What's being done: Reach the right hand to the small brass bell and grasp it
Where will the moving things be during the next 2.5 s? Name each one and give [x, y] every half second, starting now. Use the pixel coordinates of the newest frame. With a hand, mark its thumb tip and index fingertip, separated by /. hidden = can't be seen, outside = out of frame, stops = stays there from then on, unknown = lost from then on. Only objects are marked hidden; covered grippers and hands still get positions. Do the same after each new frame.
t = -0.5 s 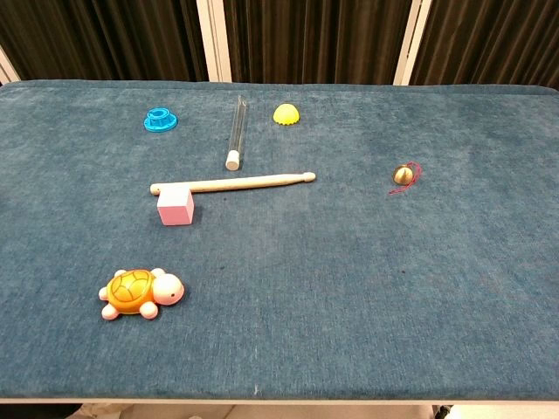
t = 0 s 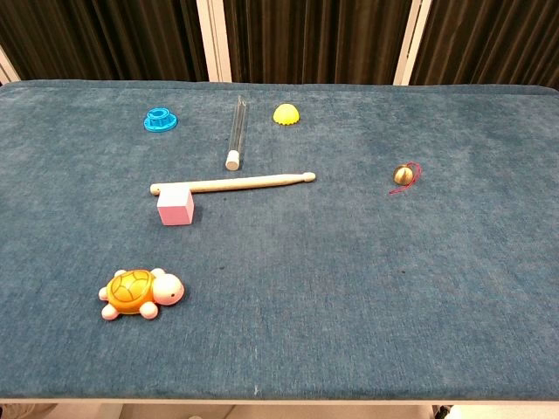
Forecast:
small brass bell with red string: [404, 175] [404, 175] [404, 175] [404, 175] [403, 175] [396, 145]
right robot hand: outside [557, 150]/[535, 111] [466, 168]/[448, 131] [420, 184]/[408, 152] [406, 187]/[397, 165] [396, 157]/[389, 138]

